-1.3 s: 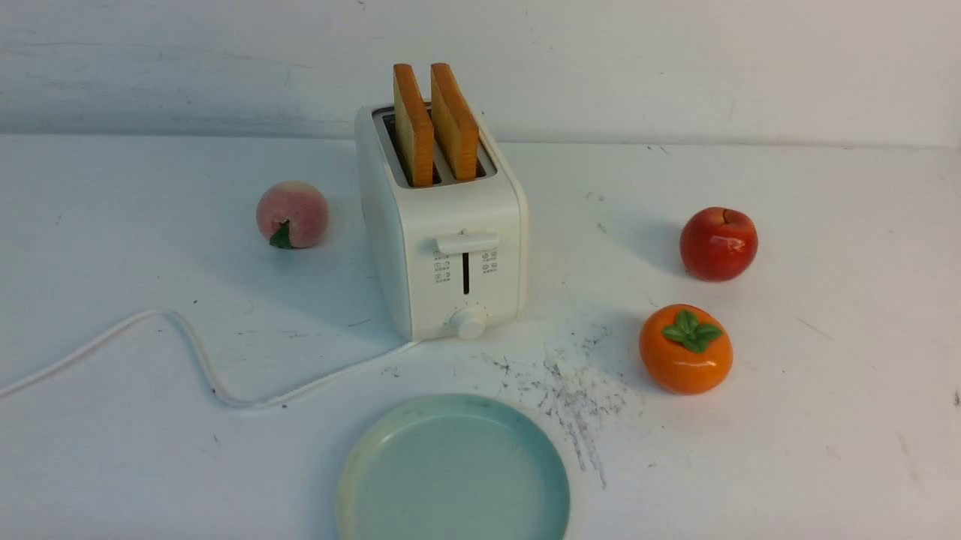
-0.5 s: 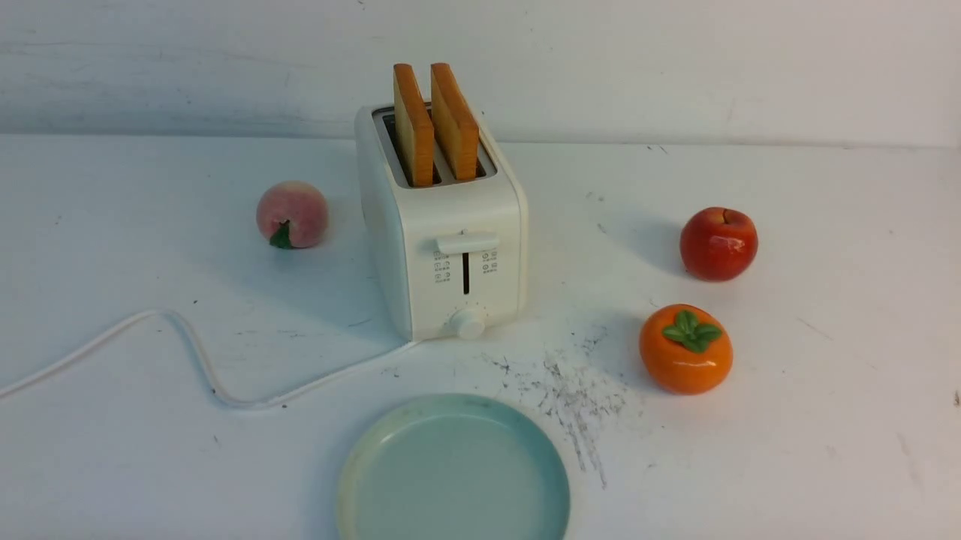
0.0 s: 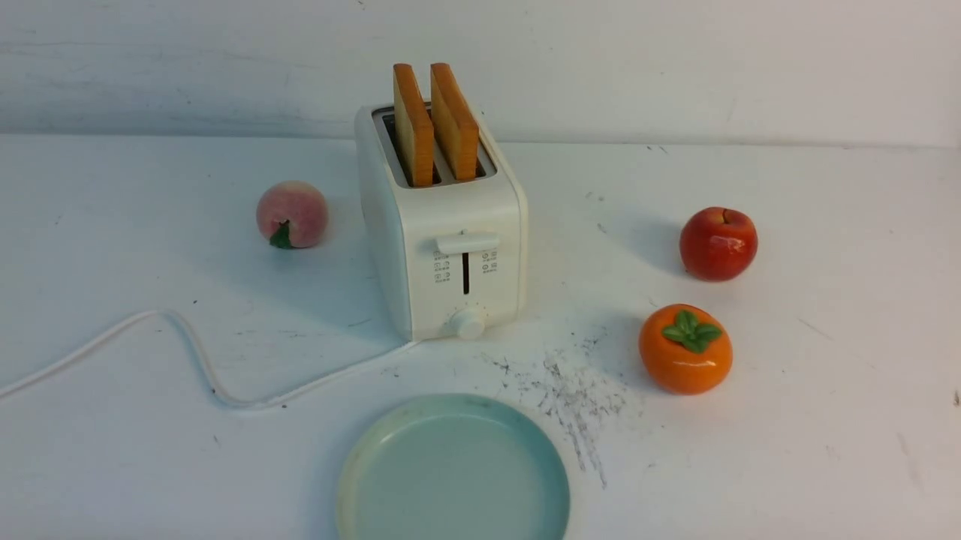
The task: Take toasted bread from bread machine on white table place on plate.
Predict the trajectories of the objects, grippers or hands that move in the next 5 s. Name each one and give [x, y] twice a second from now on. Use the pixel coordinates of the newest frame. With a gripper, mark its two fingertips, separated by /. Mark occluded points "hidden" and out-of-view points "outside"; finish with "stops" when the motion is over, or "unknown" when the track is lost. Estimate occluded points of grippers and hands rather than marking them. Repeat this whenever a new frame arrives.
robot's left gripper: outside outside outside outside [67, 355]/[67, 355] [305, 522]/[305, 522] [310, 515]/[310, 515] [304, 522]/[304, 522] [302, 524]/[304, 522] stops
robot's right gripper: outside outside outside outside outside [739, 322]/[741, 322] [631, 125]/[637, 124] [551, 125]/[605, 116] [487, 99]/[544, 105] [449, 147]/[503, 143] [463, 129]/[480, 125]

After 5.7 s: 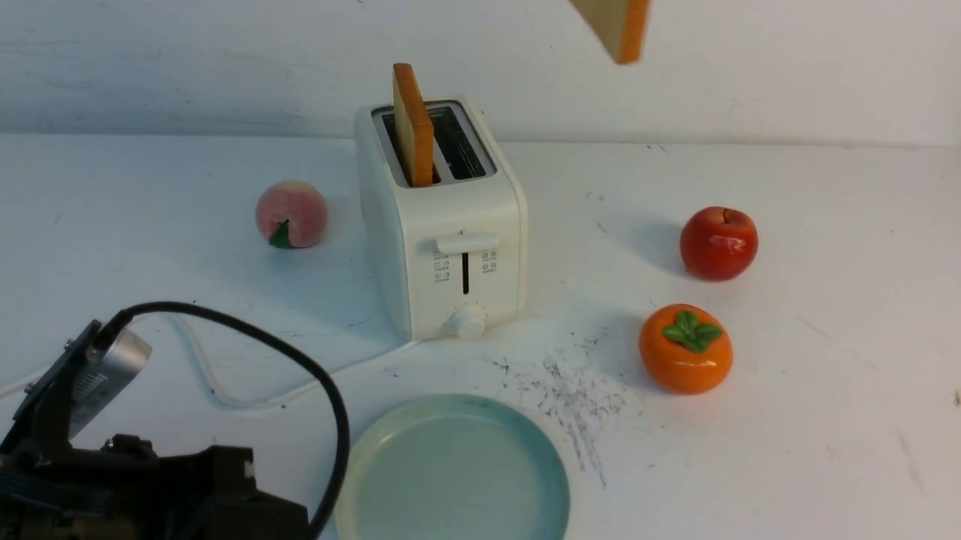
toasted bread slice: [607, 4] [805, 266] [617, 374] [429, 482] [444, 488] stops
toasted bread slice: [413, 129] [413, 129] [413, 129] [413, 129] [413, 129] [413, 129] [413, 129] [413, 129] [413, 129] [413, 129] [402, 104]
robot's left gripper: [297, 531]/[303, 527] [296, 533]/[303, 527] [295, 533]/[303, 528] [294, 534]/[304, 527] [292, 532]/[304, 524] [305, 312]/[315, 304] [467, 148]/[467, 148] [426, 146]/[438, 144] [394, 113]/[453, 113] [388, 124]/[442, 131] [405, 140]/[417, 143]
robot's right gripper: outside [820, 190]/[841, 183] [561, 417]/[575, 415] [467, 451]/[480, 449] [494, 406]/[549, 375] [934, 280]/[945, 277] outside outside outside outside outside

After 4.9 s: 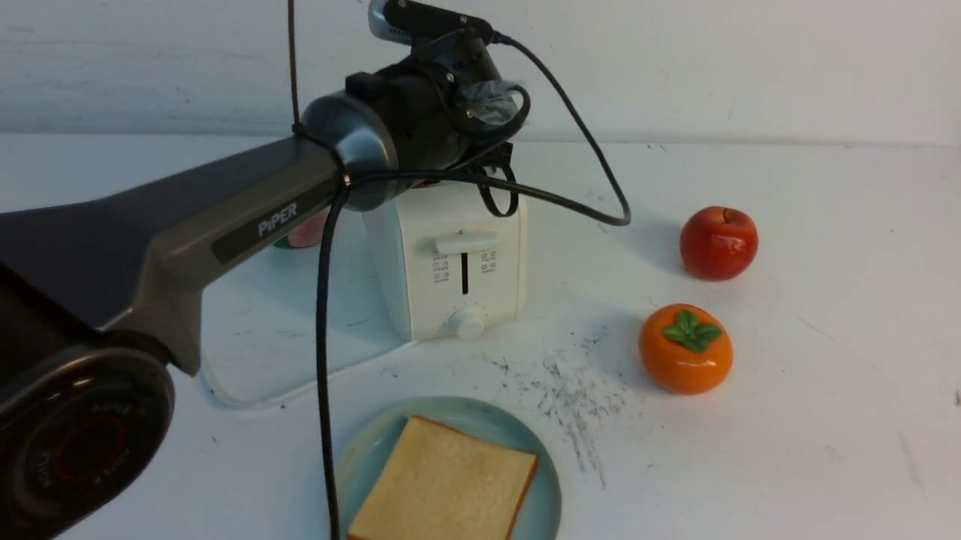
toasted bread slice: [444, 488] [444, 488] [444, 488] [450, 488] [455, 488] [491, 462] stops
toasted bread slice: [413, 129] [360, 2] [368, 264] [399, 327] [429, 390] [426, 430] [437, 423] [438, 435] stops
light green plate: [444, 489] [444, 489] [444, 489] [451, 485] [458, 482] [485, 459] stops
robot's left gripper: [399, 147]/[420, 151] outside [344, 229]/[364, 231] [398, 367]/[413, 373] [407, 391]/[420, 399] [430, 421]/[447, 433] [487, 385]/[549, 407] [498, 296]/[534, 307] [374, 346]/[374, 346] [431, 277]/[431, 277] [444, 289]/[444, 289]

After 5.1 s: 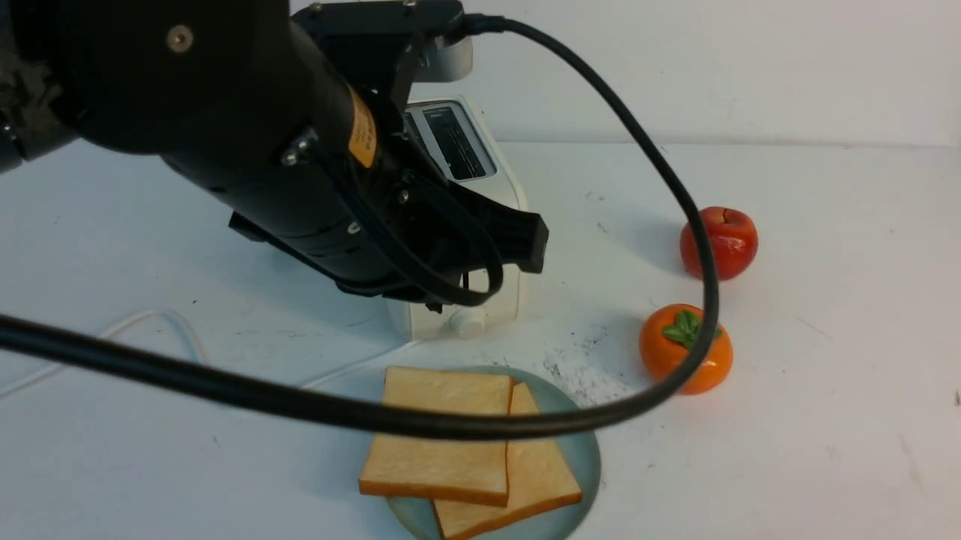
robot's left gripper: [445, 288]/[445, 288] [445, 288]/[445, 288] [430, 256]/[431, 256] [123, 126]/[123, 126] outside [155, 455]/[157, 456] [186, 522]/[190, 523] [149, 478]/[155, 479] outside outside outside

